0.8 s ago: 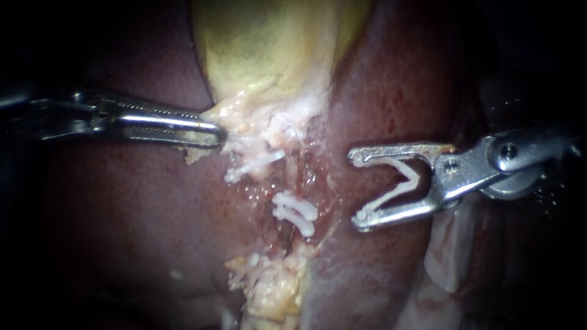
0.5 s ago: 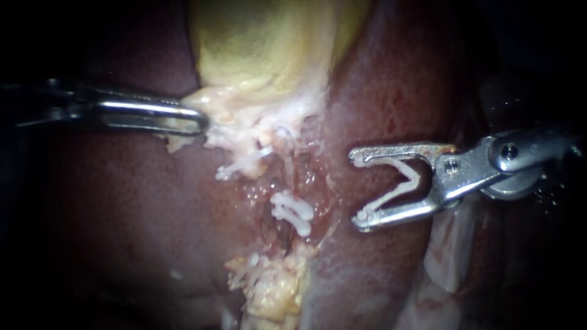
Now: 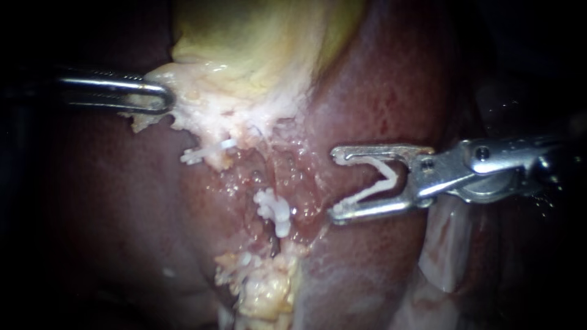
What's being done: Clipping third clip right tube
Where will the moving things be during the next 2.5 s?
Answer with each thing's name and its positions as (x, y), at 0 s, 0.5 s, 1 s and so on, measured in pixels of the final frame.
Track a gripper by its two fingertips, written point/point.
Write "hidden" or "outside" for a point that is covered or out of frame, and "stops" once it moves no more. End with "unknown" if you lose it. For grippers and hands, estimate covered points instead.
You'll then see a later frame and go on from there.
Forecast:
white clip: (366, 180) (324, 176) (284, 172) (274, 173) (276, 179) (265, 172)
right gripper: (332, 153)/(329, 216) (292, 152)/(290, 208) (254, 152)/(253, 201) (239, 154)/(241, 201) (236, 159)/(242, 207) (227, 168)/(230, 185)

